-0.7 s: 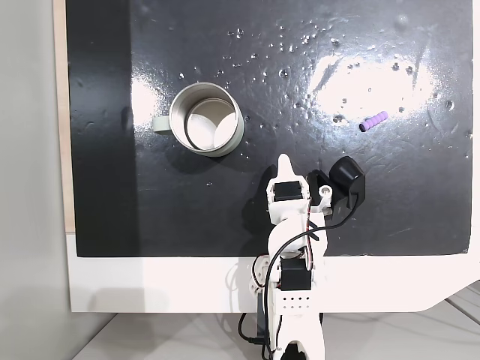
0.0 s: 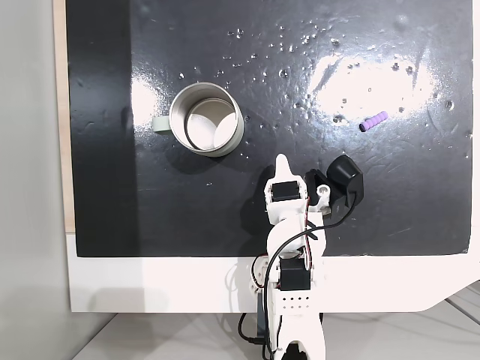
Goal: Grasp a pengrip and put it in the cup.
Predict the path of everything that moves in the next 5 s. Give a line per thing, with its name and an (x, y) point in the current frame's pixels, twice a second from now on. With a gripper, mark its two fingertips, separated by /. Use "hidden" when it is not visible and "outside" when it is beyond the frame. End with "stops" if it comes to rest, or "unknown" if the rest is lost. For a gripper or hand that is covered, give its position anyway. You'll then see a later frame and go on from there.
purple pen grip: (373, 121) (373, 121) (373, 121) (373, 121) (373, 121) hidden (374, 122) (369, 123) (363, 125) (345, 126) (280, 123)
gripper: (288, 156)/(288, 156) (314, 159)/(314, 159) (341, 148)/(341, 148) (349, 128)/(349, 128) (357, 128)/(357, 128) (369, 131)/(371, 110) (382, 135)/(381, 112) (380, 134)/(376, 113) (380, 133)/(380, 132) (347, 127)/(347, 126) (281, 103)/(280, 102)

